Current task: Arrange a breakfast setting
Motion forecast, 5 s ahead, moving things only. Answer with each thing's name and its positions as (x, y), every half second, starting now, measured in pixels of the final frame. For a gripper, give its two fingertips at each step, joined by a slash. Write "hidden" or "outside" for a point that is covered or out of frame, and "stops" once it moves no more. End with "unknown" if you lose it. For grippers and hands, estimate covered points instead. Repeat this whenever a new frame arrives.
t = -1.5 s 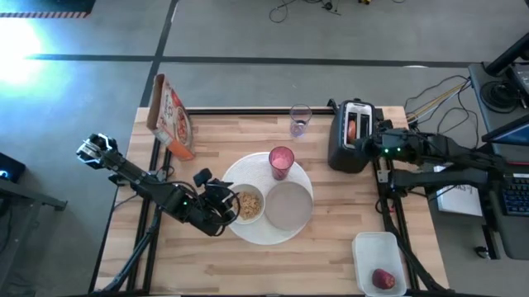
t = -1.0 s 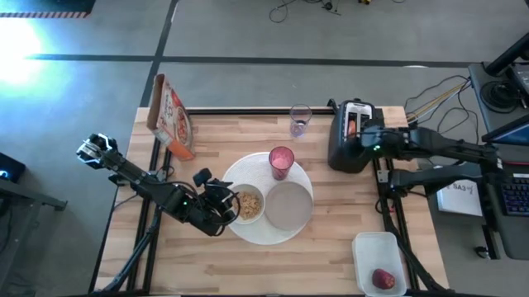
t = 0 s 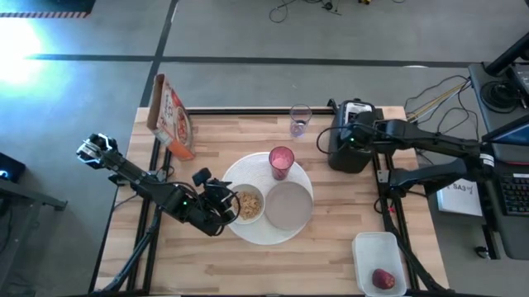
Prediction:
bagel half: hidden hidden hidden hidden (354, 116) (347, 121) (327, 145) (308, 178) (296, 195) (292, 201) (293, 201)
robot's right gripper: (346, 134)/(354, 132) (344, 135)/(351, 133) (344, 133)/(347, 132) (348, 134)/(351, 133) (353, 128)/(356, 128) (354, 116)/(357, 115) (325, 147)/(327, 145) (313, 180)/(314, 177) (297, 203)/(299, 200) (292, 208)/(293, 205) (294, 207)/(295, 205)

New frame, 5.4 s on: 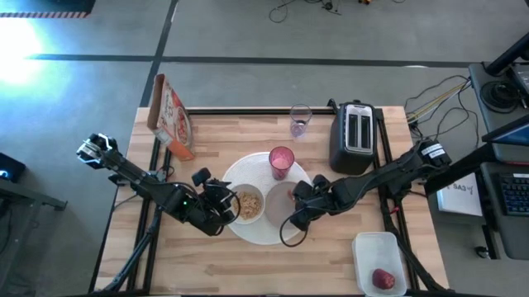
robot's left gripper: (231, 183)/(236, 191) (231, 183)/(236, 191) (231, 183)/(235, 191) (231, 186)/(235, 194) (236, 198)/(238, 208) (235, 200)/(237, 210) (233, 205)/(235, 214) (230, 205)/(231, 215) stops
robot's right gripper: (295, 205)/(297, 203) (297, 205)/(299, 202) (296, 207)/(299, 200) (291, 211)/(294, 204) (298, 220)/(302, 214) (319, 223)/(325, 217) (335, 244)/(343, 237) (368, 268)/(378, 262) (383, 288)/(394, 282) stops

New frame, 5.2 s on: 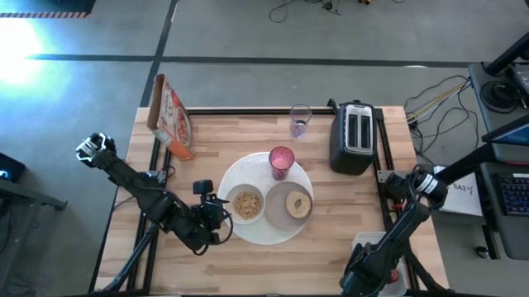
red apple: (388, 275) (388, 274) (388, 275) (388, 276) hidden hidden hidden hidden hidden (391, 283) (394, 285)
robot's right gripper: (387, 286)/(392, 275) (387, 283)/(391, 272) (387, 281)/(389, 274) (389, 282)/(390, 278) (375, 277)/(376, 273) (376, 271)/(378, 269) (371, 278)/(376, 268) (374, 287)/(381, 274) (372, 286)/(378, 273) (389, 295)/(390, 284) (391, 294)/(392, 285)

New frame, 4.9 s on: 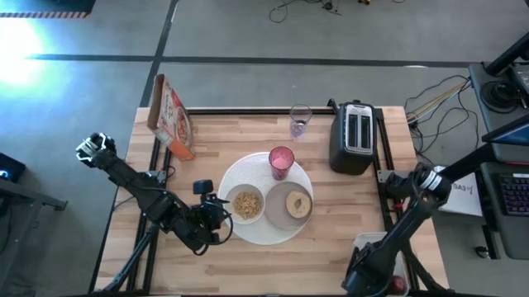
red apple: (394, 285) hidden (364, 251) (323, 221) (285, 214) (276, 211) (274, 212) (273, 222) (272, 231) (271, 235) (269, 235)
robot's left gripper: (229, 202)/(231, 212) (229, 202)/(231, 212) (229, 202)/(231, 212) (230, 202)/(232, 212) (240, 198)/(242, 208) (240, 201)/(242, 211) (251, 219)/(251, 234) (255, 210)/(258, 230) (260, 219)/(261, 241) (265, 224)/(264, 247) (269, 219)/(270, 240)
robot's right gripper: (391, 295)/(393, 285) (377, 284)/(380, 275) (367, 266)/(370, 257) (327, 232)/(330, 222) (286, 220)/(290, 210) (278, 212)/(282, 202) (277, 218)/(280, 206) (277, 230)/(278, 218) (278, 240)/(278, 227) stops

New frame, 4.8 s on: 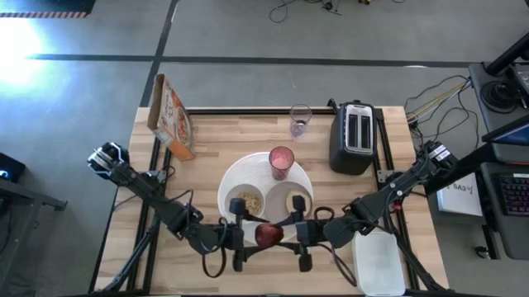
red apple: (269, 235) (269, 234) (269, 235) (269, 233) (258, 209) (248, 185) (242, 163) (240, 163) (240, 164) (239, 166) (237, 169)
robot's left gripper: (269, 222)/(269, 245) (270, 222)/(270, 237) (270, 225)/(270, 239) (269, 224)/(269, 238) (266, 211)/(266, 224) (248, 179)/(250, 191) (240, 159)/(244, 169) (238, 160)/(242, 169) (238, 160)/(242, 170) (235, 165)/(240, 175) (235, 167)/(240, 177)
robot's right gripper: (276, 240)/(275, 227) (276, 240)/(275, 227) (276, 240)/(275, 224) (277, 240)/(276, 220) (281, 234)/(281, 214) stops

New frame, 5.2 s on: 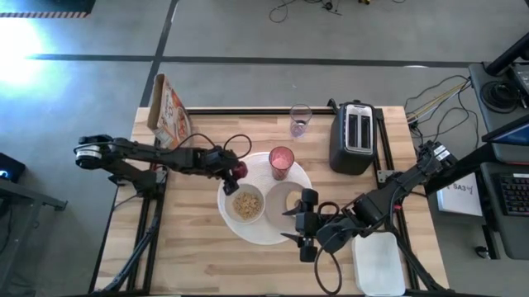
red apple: (236, 170) (239, 171) (241, 172) (251, 168) (259, 165) stops
robot's left gripper: (234, 167)/(239, 177) (234, 169)/(239, 178) (238, 171)/(243, 180) (237, 169)/(243, 182) (234, 162)/(241, 175) (230, 161)/(235, 174) (235, 170)/(238, 185) (235, 172)/(238, 188) (236, 167)/(238, 184) (229, 143)/(236, 159) (221, 136)/(230, 151)
robot's right gripper: (285, 232)/(285, 215) (285, 232)/(285, 215) (285, 232)/(285, 215) (285, 232)/(285, 215) (285, 232)/(285, 215) (285, 232)/(285, 215) (284, 232)/(285, 215) (281, 233)/(282, 216) (285, 182)/(290, 169) (304, 132)/(311, 121) (304, 130)/(308, 118)

